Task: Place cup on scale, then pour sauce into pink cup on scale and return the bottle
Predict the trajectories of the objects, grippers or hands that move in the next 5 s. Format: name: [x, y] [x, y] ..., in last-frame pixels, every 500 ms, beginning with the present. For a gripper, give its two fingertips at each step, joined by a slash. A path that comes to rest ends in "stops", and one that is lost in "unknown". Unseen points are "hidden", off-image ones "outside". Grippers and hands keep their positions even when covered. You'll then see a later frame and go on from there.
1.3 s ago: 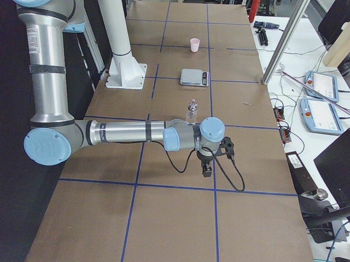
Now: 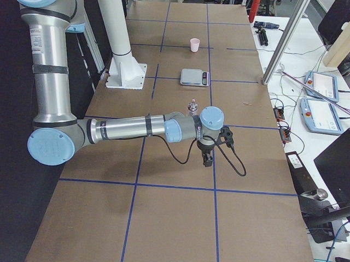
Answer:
pink cup: [195, 45] [195, 45] [195, 45] [195, 45] [195, 45] [195, 45] [195, 45] [195, 45] [194, 47] [194, 49] [194, 53]
robot's left gripper: outside outside outside [205, 6]/[203, 9] [197, 23]/[196, 26] [196, 31]/[195, 36] [196, 36]/[194, 40] [195, 40]/[194, 43] [194, 43]/[194, 43] [197, 42]/[197, 42] [193, 50]/[193, 50]
robot's right gripper: [201, 147]/[205, 164] [200, 140]/[205, 156] [207, 126]/[209, 142] [206, 123]/[207, 139] [205, 127]/[206, 143] [206, 127]/[207, 143] [206, 127]/[207, 143] [206, 127]/[207, 144] [206, 127]/[207, 143] [207, 126]/[209, 142] [212, 126]/[214, 140]

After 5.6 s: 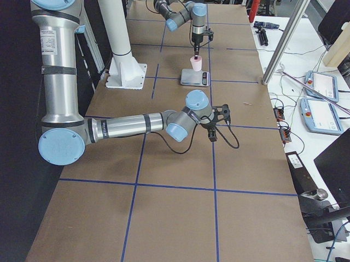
robot's left gripper: [196, 61]/[196, 61] [194, 65]/[194, 65] [193, 66]/[193, 67] [193, 63]/[192, 68] [194, 50]/[194, 54] [200, 33]/[199, 37] [205, 19]/[203, 24] stops
robot's right gripper: [213, 124]/[215, 139] [213, 123]/[216, 138] [213, 123]/[216, 138] [213, 123]/[216, 138] [212, 124]/[216, 138] [207, 123]/[211, 138] [190, 119]/[194, 134] [184, 116]/[187, 132] [177, 117]/[179, 130] [174, 113]/[177, 125] [177, 106]/[180, 118]

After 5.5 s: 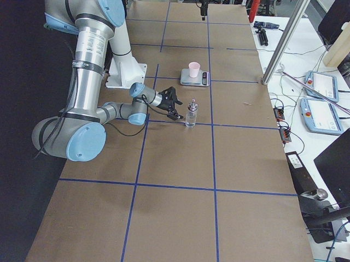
robot's right gripper: [182, 105]/[183, 118] [185, 108]/[185, 121] [187, 110]/[187, 122] [188, 112]/[188, 124] [190, 111]/[190, 123] [191, 112]/[191, 124] [191, 113]/[191, 124] [192, 114]/[192, 126] [193, 113]/[193, 124] [195, 112]/[195, 123] [196, 111]/[196, 120]

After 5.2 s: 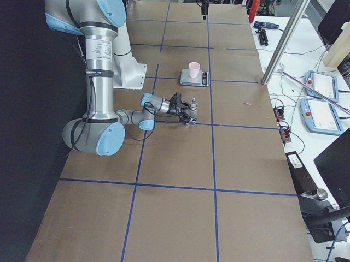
clear glass sauce bottle: [192, 113] [192, 113] [193, 105] [194, 96] [195, 87] [197, 78] [200, 74] stops
robot's right gripper: [197, 112]/[197, 120] [197, 112]/[197, 121] [199, 102]/[199, 111] [197, 92]/[199, 101] [198, 86]/[201, 92] [199, 77]/[202, 82] [204, 76]/[207, 80] [205, 76]/[208, 76] [203, 78]/[206, 76] stops

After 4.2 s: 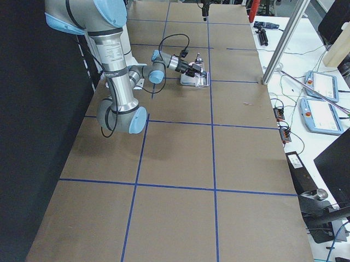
robot's right gripper: [203, 77]/[206, 74] [203, 77]/[206, 73] [203, 79]/[207, 74] [204, 80]/[207, 74] [204, 80]/[207, 73] [205, 78]/[208, 70] stops

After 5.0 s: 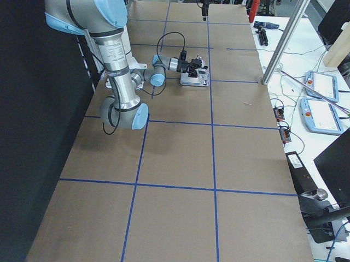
clear glass sauce bottle: [201, 73] [200, 73] [198, 73] [196, 80] [195, 89] [195, 96] [195, 103] [195, 105] [195, 107] stops
robot's right gripper: [206, 75]/[208, 69] [204, 74]/[206, 72] [201, 74]/[204, 76] [199, 82]/[201, 86] [199, 93]/[200, 99] [199, 99]/[200, 106] [200, 103]/[200, 110] [200, 104]/[200, 112] [200, 106]/[200, 114] stops

